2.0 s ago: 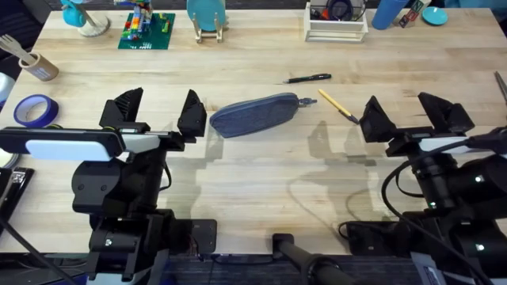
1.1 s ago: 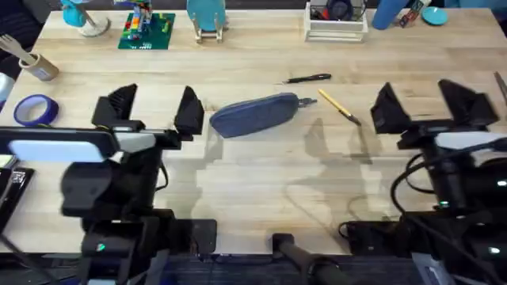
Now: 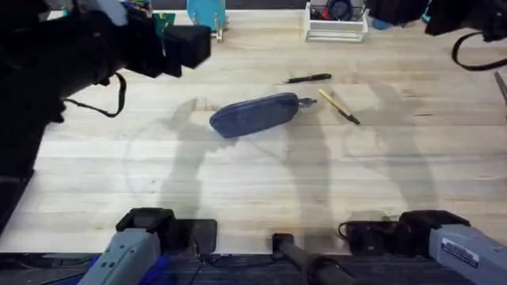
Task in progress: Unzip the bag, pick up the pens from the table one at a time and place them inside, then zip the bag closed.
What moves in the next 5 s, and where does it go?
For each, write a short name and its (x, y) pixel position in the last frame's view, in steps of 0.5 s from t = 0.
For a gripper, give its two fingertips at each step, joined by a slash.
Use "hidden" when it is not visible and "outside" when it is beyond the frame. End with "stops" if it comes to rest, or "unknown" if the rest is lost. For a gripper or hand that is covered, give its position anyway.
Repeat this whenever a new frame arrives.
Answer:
robot's left gripper: (147, 14)/(199, 28) (189, 53)/(223, 88) (202, 68)/(221, 108) (206, 74)/(220, 110) (206, 83)/(218, 115) (211, 93)/(219, 124) (222, 103)/(226, 132) (231, 108)/(232, 126) (231, 115)/(231, 115) stops
robot's right gripper: outside (366, 4)/outside (366, 4)/outside (366, 4)/outside (366, 4)/outside (367, 2)/outside (367, 0)/outside (367, 0)/outside (367, 0)/outside (364, 8)/(405, 2) (365, 19)/(396, 6)

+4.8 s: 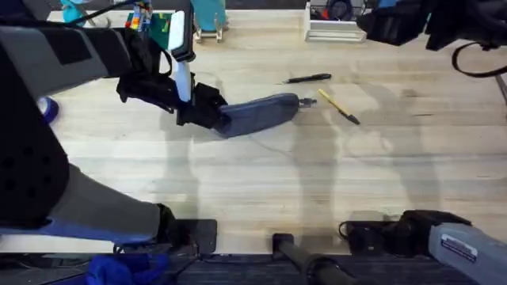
robot's right gripper: (362, 15)/(398, 2) (365, 7)/outside (364, 5)/outside (354, 54)/(362, 28) (353, 61)/(357, 24) (346, 75)/(343, 37) (335, 84)/(330, 49) (332, 89)/(325, 56) (323, 100)/(314, 71) (316, 109)/(306, 81) (310, 113)/(299, 88)

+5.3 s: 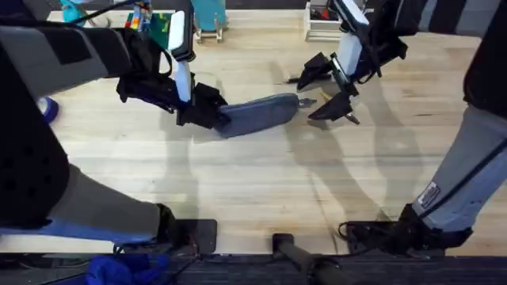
robot's right gripper: (310, 115)/(299, 89) (306, 113)/(299, 98) (303, 106)/(303, 106) (305, 110)/(305, 110) (309, 88)/(309, 88) (303, 88)/(303, 88) (289, 87)/(289, 87) (273, 89)/(273, 89) (255, 91)/(255, 91) (245, 97)/(245, 97) (239, 99)/(239, 99)

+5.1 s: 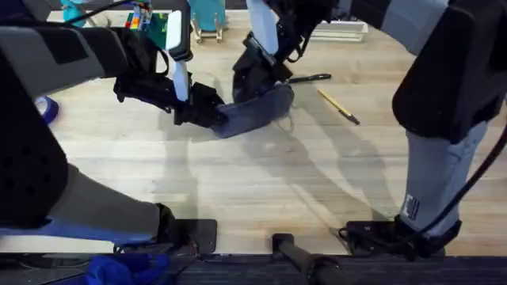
robot's left gripper: (229, 114)/(229, 114) (229, 114)/(229, 114) (229, 114)/(229, 114) (229, 114)/(229, 114) (229, 114)/(229, 114) (229, 111)/(230, 118) (225, 98)/(227, 128) (206, 81)/(210, 114) (200, 81)/(206, 114) (179, 80)/(185, 116) (166, 80)/(178, 123)
robot's right gripper: (234, 98)/(234, 98) (225, 103)/(225, 103) (220, 108)/(220, 108) (223, 112)/(201, 81) (240, 94)/(221, 66) (240, 95)/(222, 67) (247, 99)/(235, 76) (253, 66)/(250, 37) (255, 62)/(258, 27) (257, 62)/(260, 27) (252, 55)/(258, 20)

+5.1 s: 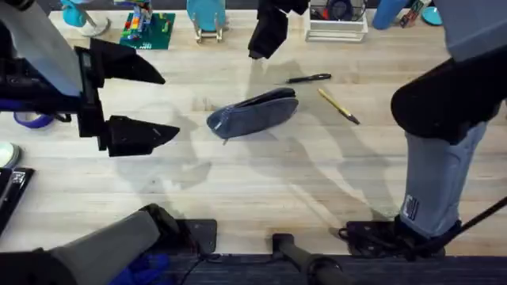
robot's right gripper: (250, 53)/(257, 18) (250, 54)/(259, 20) (257, 40)/(257, 39) (259, 44)/(259, 43) (260, 53)/(260, 53) (263, 76)/(263, 76) (266, 89)/(266, 89) (265, 99)/(265, 99) (259, 104)/(259, 104) (255, 113)/(255, 113) (261, 128)/(250, 103)

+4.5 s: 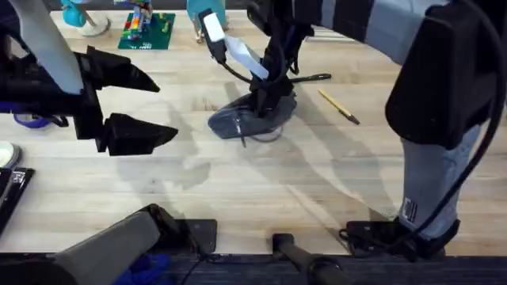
robot's right gripper: (255, 113)/(255, 113) (261, 128)/(250, 103) (261, 129)/(251, 103) (269, 90)/(263, 62) (290, 50)/(306, 25) (290, 48)/(310, 26) (301, 24)/(342, 28) (303, 14)/(340, 32) (296, 42)/(327, 56) (297, 54)/(324, 69) (296, 65)/(323, 78)

